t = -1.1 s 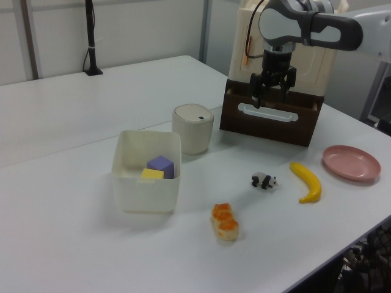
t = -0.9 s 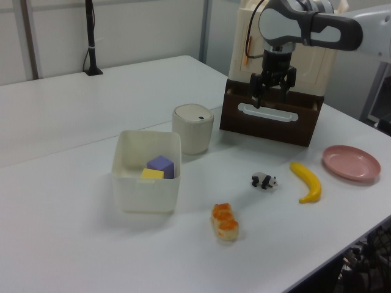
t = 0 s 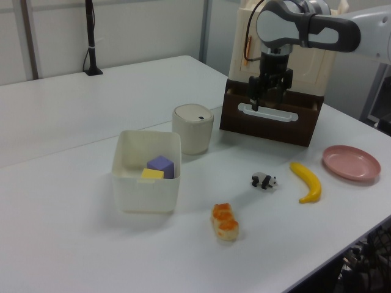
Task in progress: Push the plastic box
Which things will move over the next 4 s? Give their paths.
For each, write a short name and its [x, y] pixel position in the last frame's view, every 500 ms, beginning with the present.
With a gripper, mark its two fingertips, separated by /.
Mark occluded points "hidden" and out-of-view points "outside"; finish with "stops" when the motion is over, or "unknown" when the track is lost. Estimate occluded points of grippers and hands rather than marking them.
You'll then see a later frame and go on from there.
white plastic box: [147, 170] [147, 170] [147, 170] [147, 170] [147, 170] [145, 170] [132, 170] [128, 170] [127, 170]
purple cube: [161, 169] [161, 169] [161, 169] [161, 169] [161, 169] [158, 169] [147, 169] [143, 168] [143, 168]
yellow cube: [152, 181] [152, 181] [152, 181] [152, 181] [152, 181] [150, 181] [139, 180] [134, 180] [134, 180]
gripper: [279, 103]/[257, 110] [254, 105]/[237, 115] [217, 116]/[211, 130] [195, 133]/[193, 149] [202, 143]/[203, 159] [186, 160]/[187, 176] [173, 159]/[173, 177] [171, 153]/[170, 171] [234, 117]/[224, 130]

